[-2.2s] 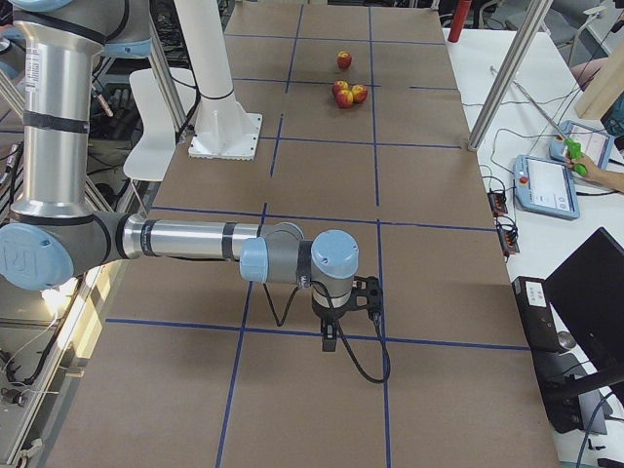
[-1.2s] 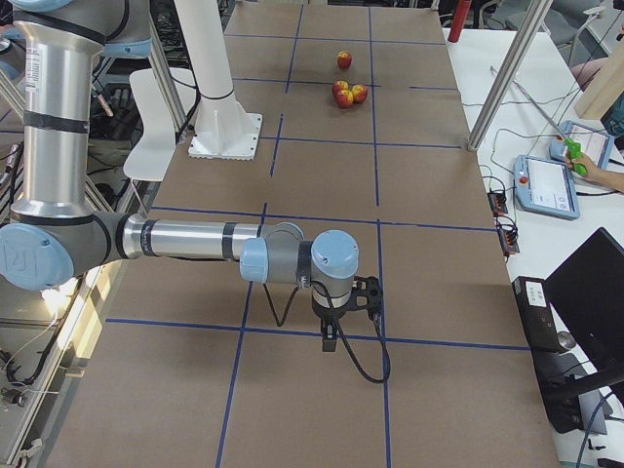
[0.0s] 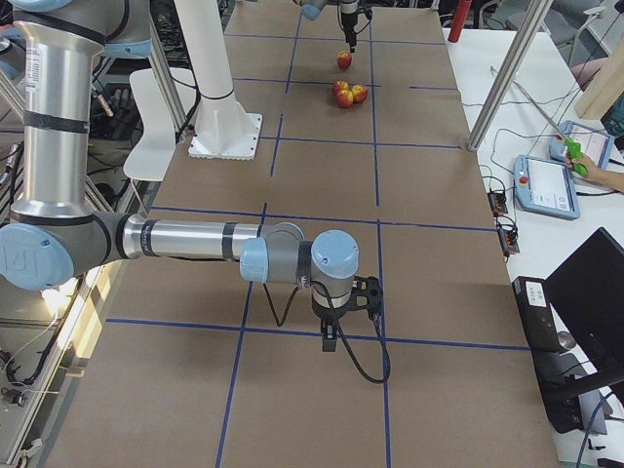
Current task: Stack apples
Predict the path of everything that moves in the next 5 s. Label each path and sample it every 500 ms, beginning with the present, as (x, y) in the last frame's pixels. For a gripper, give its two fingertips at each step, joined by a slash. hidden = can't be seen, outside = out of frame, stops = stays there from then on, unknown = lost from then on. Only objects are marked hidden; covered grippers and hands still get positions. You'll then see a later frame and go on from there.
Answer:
red-yellow apple: (344, 60) (344, 60) (344, 60) (344, 60) (345, 60) (347, 56) (348, 61) (348, 69) (347, 77) stops
robot's left gripper: (348, 50)/(352, 59) (346, 56)/(350, 66) (345, 56)/(349, 66) (343, 60)/(346, 70) (342, 63)/(345, 71) (344, 58)/(347, 65) (348, 72)/(352, 78) (346, 81)/(349, 88) stops

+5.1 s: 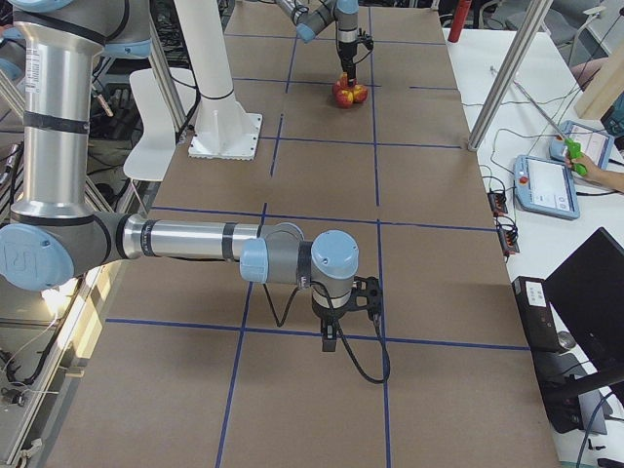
robot's left gripper: (346, 85)/(350, 91) (345, 82)/(350, 90) (354, 66)/(358, 74) (360, 30)/(359, 40) (359, 2)/(354, 11) outside outside outside stops

